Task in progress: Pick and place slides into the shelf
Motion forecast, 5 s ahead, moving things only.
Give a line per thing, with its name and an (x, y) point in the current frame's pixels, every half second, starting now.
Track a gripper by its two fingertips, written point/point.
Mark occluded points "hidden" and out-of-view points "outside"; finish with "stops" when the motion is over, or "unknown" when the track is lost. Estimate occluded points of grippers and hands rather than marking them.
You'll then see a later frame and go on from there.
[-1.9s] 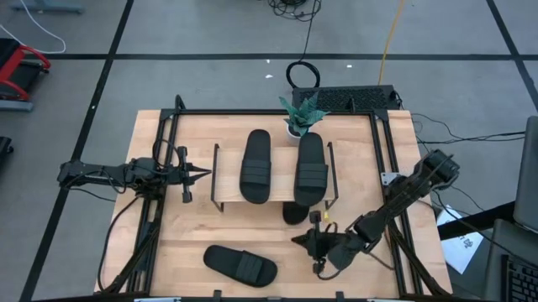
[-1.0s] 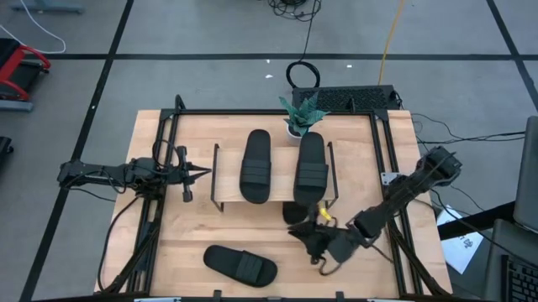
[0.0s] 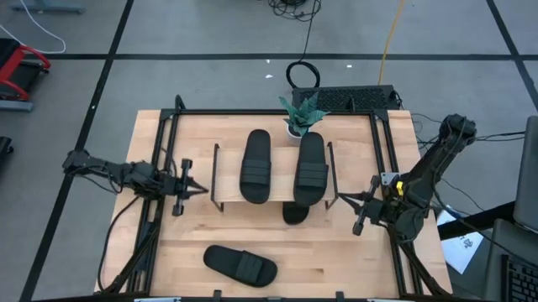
black slide sandal: (240, 265) (240, 265) (240, 265) (240, 265) (240, 265) (240, 265) (240, 265) (245, 255) (246, 250) (248, 244) (250, 237)
robot's left gripper: (209, 191)/(209, 192) (211, 224)/(210, 225) (227, 241)/(226, 242) (237, 246)/(236, 248) (241, 245)/(234, 255) (254, 250)/(246, 260) (254, 252)/(251, 256) (257, 246)/(257, 246) (255, 238)/(255, 238) (259, 228)/(259, 229) (263, 219)/(263, 219)
robot's right gripper: (339, 194)/(339, 194) (339, 194)/(339, 194) (338, 192)/(338, 192) (336, 200)/(336, 200) (336, 199)/(336, 199) (336, 199)/(336, 199) (336, 199)/(336, 199) (333, 215)/(333, 215) (316, 229)/(317, 220) (286, 238)/(286, 228) (272, 243)/(271, 233)

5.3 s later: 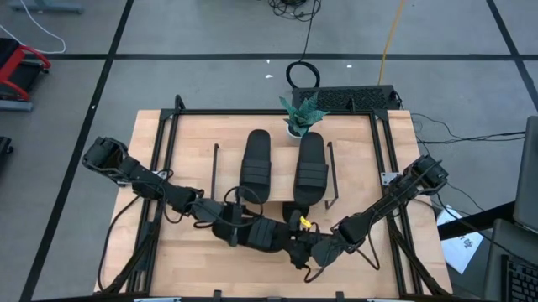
black slide sandal: (251, 232) (251, 234) (251, 236) (251, 237) (251, 238) (259, 250) (264, 235) (259, 225) (259, 221) stops
robot's left gripper: (263, 218)/(263, 218) (261, 223)/(261, 223) (264, 224)/(264, 224) (267, 224)/(267, 224) (266, 225)/(266, 225) (258, 227)/(256, 233) (242, 230)/(238, 239) (236, 239)/(231, 248) (232, 244)/(227, 253) stops
robot's right gripper: (271, 240)/(270, 230) (274, 243)/(272, 233) (271, 239)/(270, 230) (264, 238)/(263, 229) (262, 237)/(262, 236) (270, 246)/(270, 246) (277, 234)/(277, 234) (265, 226)/(265, 226) (264, 220)/(264, 219) (263, 220)/(263, 219) (261, 228)/(261, 226)

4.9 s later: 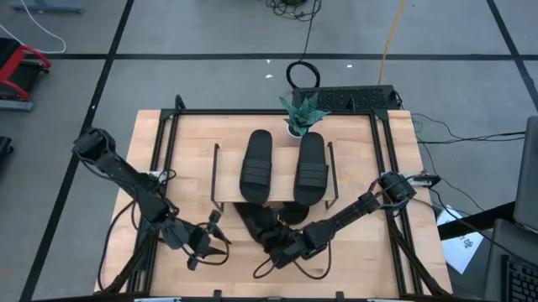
robot's left gripper: (231, 245)/(227, 254) (229, 241)/(226, 250) (230, 241)/(226, 250) (240, 241)/(239, 245) (241, 240)/(241, 240) (244, 229)/(244, 229) (241, 239)/(241, 239) (241, 245)/(241, 245) (241, 250)/(241, 250) (245, 243)/(245, 243) (244, 234)/(244, 234)
robot's right gripper: (262, 225)/(262, 224) (260, 239)/(259, 231) (259, 243)/(258, 235) (275, 238)/(274, 237) (284, 238)/(284, 238) (272, 246)/(272, 246) (271, 245)/(271, 245) (277, 243)/(277, 243) (280, 234)/(280, 234) (276, 239)/(276, 239) (274, 243)/(274, 243)

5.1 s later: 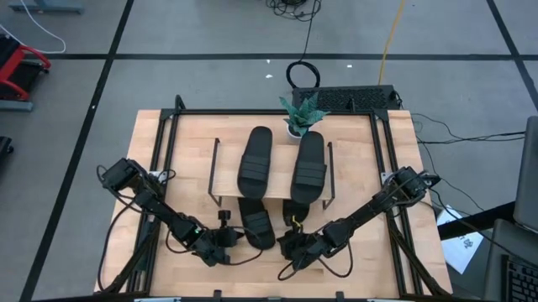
black slide sandal: (256, 219) (258, 218) (260, 217) (262, 215) (264, 213) (265, 210) (266, 206) stops
robot's left gripper: (244, 235)/(244, 235) (245, 233)/(245, 233) (246, 230)/(246, 230) (247, 228)/(247, 228) (247, 243)/(247, 243) (254, 245)/(254, 245) (262, 245)/(262, 245) (266, 234)/(266, 234) (247, 239)/(247, 239) (208, 201)/(208, 202) (200, 189)/(203, 202)
robot's right gripper: (276, 240)/(276, 240) (276, 238)/(276, 238) (274, 239)/(274, 239) (273, 241)/(273, 241) (285, 240)/(285, 240) (293, 235)/(293, 235) (292, 235)/(292, 235) (293, 234)/(293, 234) (307, 234)/(307, 234) (337, 214)/(338, 209) (346, 210)/(349, 197)

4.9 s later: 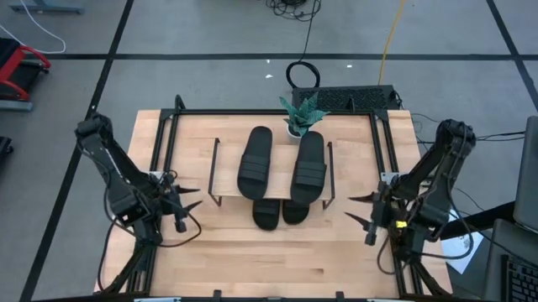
robot's left gripper: (201, 191)/(203, 201) (199, 186)/(204, 202) (200, 187)/(200, 187) (206, 182)/(206, 182) (211, 183)/(211, 183) (217, 187)/(217, 187) (218, 190)/(218, 190) (218, 190)/(218, 190) (211, 182)/(211, 182) (202, 178)/(202, 178) (200, 170)/(200, 170)
robot's right gripper: (345, 211)/(348, 198) (342, 211)/(346, 198) (343, 210)/(343, 208) (341, 203)/(341, 203) (341, 193)/(341, 193) (336, 193)/(336, 193) (333, 190)/(333, 190) (334, 190)/(334, 190) (335, 189)/(335, 189) (345, 185)/(345, 185) (341, 186)/(341, 186)

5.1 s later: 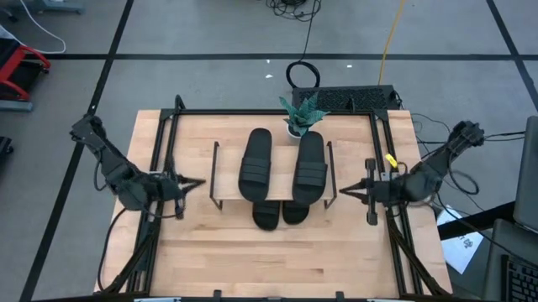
robot's left gripper: (205, 179)/(205, 179) (202, 161)/(202, 161) (203, 167)/(203, 167) (206, 179)/(206, 179) (207, 185)/(207, 185) stops
robot's right gripper: (339, 190)/(339, 190) (340, 166)/(340, 166) (345, 170)/(345, 170) (348, 174)/(348, 174) (343, 182)/(343, 182) stops

